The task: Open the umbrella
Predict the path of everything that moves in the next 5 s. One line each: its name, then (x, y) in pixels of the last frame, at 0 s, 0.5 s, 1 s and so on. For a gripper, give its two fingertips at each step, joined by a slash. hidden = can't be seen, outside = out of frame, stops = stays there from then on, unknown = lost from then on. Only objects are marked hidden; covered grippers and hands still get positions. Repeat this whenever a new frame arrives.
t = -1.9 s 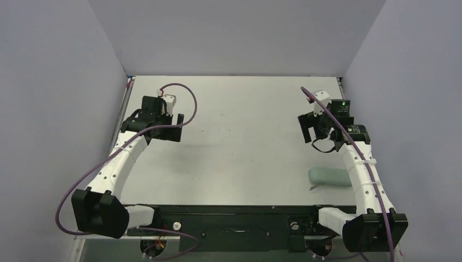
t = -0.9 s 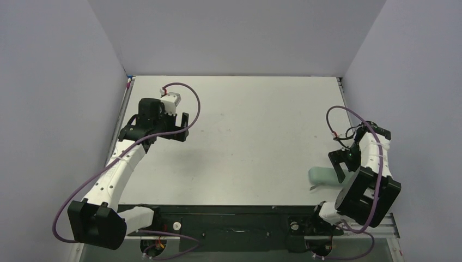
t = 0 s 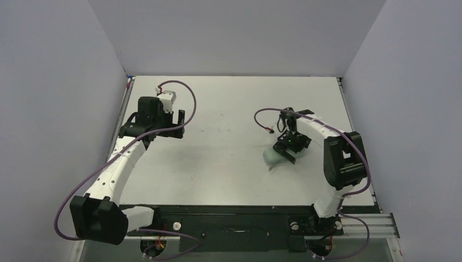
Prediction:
mint green zippered case: (284, 153) (236, 144) stops
robot's left gripper: (163, 126)/(183, 130) (167, 129)/(185, 128) (173, 140)/(190, 137) (183, 144)/(191, 143) (205, 149)/(207, 149) (212, 144)/(213, 145) (215, 147)/(217, 148) (216, 145)/(217, 145) (218, 146)/(218, 146) (211, 141)/(211, 141) (213, 145)/(213, 145)
robot's right gripper: (293, 163)/(305, 150) (269, 156)/(276, 141) (246, 151)/(250, 134) (243, 152)/(245, 142) (241, 153)/(244, 144) (239, 154)/(244, 147) (238, 154)/(243, 147) (238, 154)/(243, 147) (238, 154)/(243, 148) (239, 154)/(243, 148) (243, 153)/(246, 145)

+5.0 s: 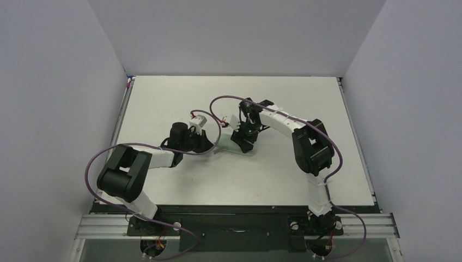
mint green zippered case: (235, 144) (240, 147) (245, 148) (243, 149) (239, 145) (238, 144) (237, 142) (237, 140) (236, 140) (233, 138) (231, 136)
robot's left gripper: (213, 145)/(213, 145) (219, 156)/(219, 156) (226, 160)/(226, 160) (231, 164)/(231, 164) (226, 160)/(231, 163) (229, 160)/(229, 160) (222, 155)/(222, 155) (223, 154)/(223, 154) (227, 157)/(231, 161) (228, 157)/(231, 162) (231, 155)/(232, 156)
robot's right gripper: (244, 152)/(246, 145) (257, 142)/(266, 129) (256, 155)/(270, 158) (242, 146)/(254, 153) (239, 144)/(245, 149) (238, 143)/(243, 148) (240, 144)/(244, 147) (240, 142)/(244, 143) (246, 147)/(258, 148) (238, 146)/(250, 148) (241, 142)/(253, 145)

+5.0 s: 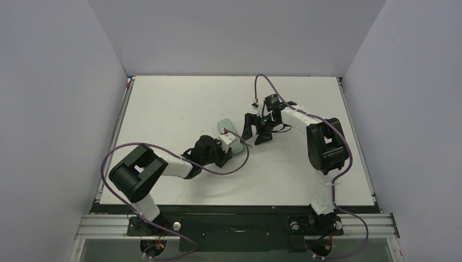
mint green zippered case: (231, 136) (231, 136) (231, 134) (231, 134) (234, 141) (240, 148) (249, 149) (254, 149) (256, 147) (253, 146) (253, 145)
robot's left gripper: (230, 155)/(232, 156) (229, 152)/(233, 157) (232, 151)/(232, 152) (230, 150)/(230, 150) (226, 147)/(226, 147) (220, 143)/(220, 143) (231, 159)/(231, 159) (240, 162)/(240, 162) (242, 162)/(242, 162) (238, 163)/(238, 163) (233, 159)/(233, 159)
robot's right gripper: (241, 142)/(253, 145) (231, 136)/(242, 139) (233, 137)/(238, 138) (234, 138)/(239, 139) (237, 145)/(241, 144) (245, 152)/(248, 150) (249, 135)/(260, 131) (276, 143)/(289, 149) (259, 144)/(271, 150) (262, 141)/(263, 141) (261, 140)/(262, 140)

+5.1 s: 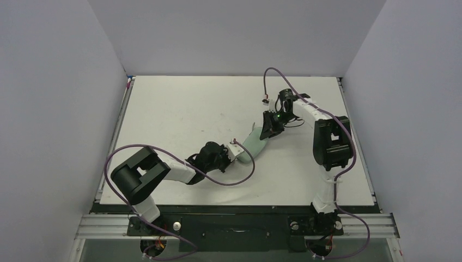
mint green zippered case: (253, 145) (251, 151) (250, 152) (249, 152) (247, 152) (245, 152) (245, 150) (243, 150) (238, 148) (233, 147) (232, 145)
beige folding umbrella: hidden hidden hidden hidden (248, 153) (248, 152) (247, 149) (247, 149) (245, 149) (241, 148) (241, 144)
robot's left gripper: (234, 158)/(234, 158) (238, 153)/(238, 153) (240, 147)/(240, 147) (224, 135)/(233, 144) (220, 134)/(233, 147) (223, 140)/(237, 153) (227, 139)/(242, 150) (219, 141)/(234, 149) (211, 144)/(220, 147) (216, 149)/(221, 151) (212, 148)/(220, 151)
robot's right gripper: (261, 140)/(262, 140) (258, 145)/(258, 145) (257, 146)/(258, 145) (255, 147)/(261, 149) (243, 148)/(247, 149) (230, 139)/(235, 140) (225, 135)/(230, 137) (229, 133)/(234, 135) (247, 141)/(253, 140) (239, 148)/(247, 147) (240, 147)/(241, 147)

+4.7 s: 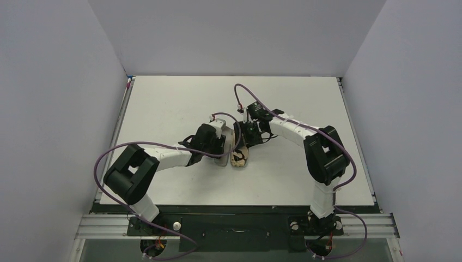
mint green zippered case: (232, 147) (233, 144) (232, 143) (231, 143) (225, 143) (200, 145) (169, 148) (157, 150) stops
beige folding umbrella: (240, 148) (242, 142) (249, 128) (273, 126) (289, 132) (286, 136) (277, 140) (277, 136) (260, 104) (249, 84) (240, 68)
robot's left gripper: (216, 149)/(222, 151) (208, 146)/(218, 149) (203, 138)/(218, 143) (246, 124)/(256, 138) (251, 142)/(254, 157) (220, 142)/(222, 156) (189, 148)/(191, 162) (182, 142)/(187, 159) (185, 107)/(201, 118) (199, 95)/(212, 103) (217, 88)/(226, 94)
robot's right gripper: (236, 149)/(245, 148) (242, 145)/(243, 145) (250, 128)/(251, 128) (274, 125)/(276, 126) (294, 135)/(296, 136) (290, 136)/(292, 136) (279, 139)/(281, 139) (280, 137)/(282, 137) (262, 110)/(264, 109) (252, 67)/(254, 67) (240, 70)/(242, 71)

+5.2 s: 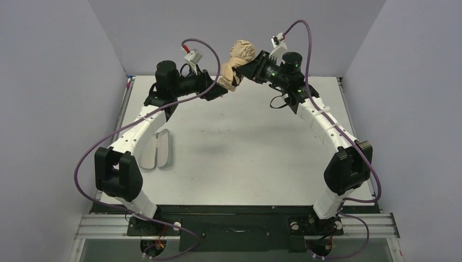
beige folding umbrella: (236, 66) (240, 57) (241, 56) (248, 54) (251, 55) (249, 64) (250, 68) (250, 73) (250, 72) (248, 71) (242, 70)
robot's left gripper: (221, 85)/(227, 89) (224, 87)/(224, 87) (221, 92)/(221, 92) (217, 106)/(217, 106) (210, 86)/(220, 95) (231, 84)/(240, 93) (232, 94)/(236, 97) (230, 99)/(235, 104) (229, 98)/(235, 105) (233, 100)/(234, 100) (232, 98)/(233, 98)
robot's right gripper: (237, 69)/(239, 70) (241, 60)/(242, 61) (243, 57)/(244, 58) (253, 49)/(255, 50) (256, 49)/(258, 49) (250, 61)/(252, 62) (252, 65)/(254, 65) (253, 70)/(256, 71) (252, 71)/(254, 72) (249, 68)/(253, 69) (252, 53)/(262, 57)

